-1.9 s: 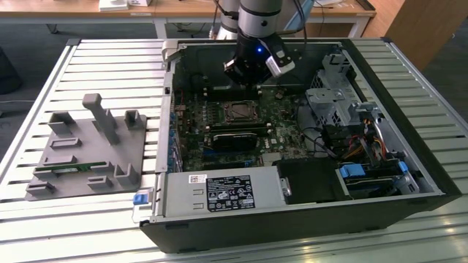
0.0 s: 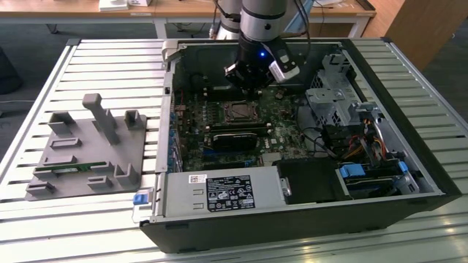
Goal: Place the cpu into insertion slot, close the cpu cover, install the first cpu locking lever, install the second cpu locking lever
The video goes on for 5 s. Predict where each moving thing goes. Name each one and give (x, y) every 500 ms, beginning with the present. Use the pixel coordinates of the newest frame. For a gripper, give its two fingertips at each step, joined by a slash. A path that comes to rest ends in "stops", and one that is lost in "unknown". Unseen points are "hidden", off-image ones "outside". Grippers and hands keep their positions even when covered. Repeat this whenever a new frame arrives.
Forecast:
gripper: (248, 104)/(248, 104) (249, 107)/(249, 107) (248, 104)/(248, 104) (249, 107)/(249, 107) (250, 109)/(249, 109) (250, 110)/(249, 110) (250, 111)/(250, 111) (250, 112)/(250, 112) (250, 114)/(250, 114) stops

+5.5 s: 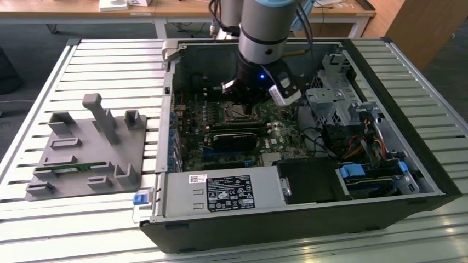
gripper: (247, 116)/(247, 116) (244, 117)/(244, 117) (241, 117)/(241, 117) (240, 117)/(240, 117) (240, 117)/(240, 117) (239, 119)/(238, 119) (236, 119)/(235, 119) (235, 121)/(235, 121) stops

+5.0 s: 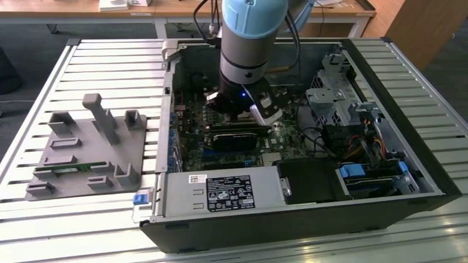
gripper: (233, 123)/(233, 123) (230, 124)/(230, 124) (230, 125)/(229, 125) (229, 126)/(229, 126) (228, 126)/(228, 126) (228, 126)/(227, 126) (228, 126)/(227, 126) (227, 126)/(227, 126) stops

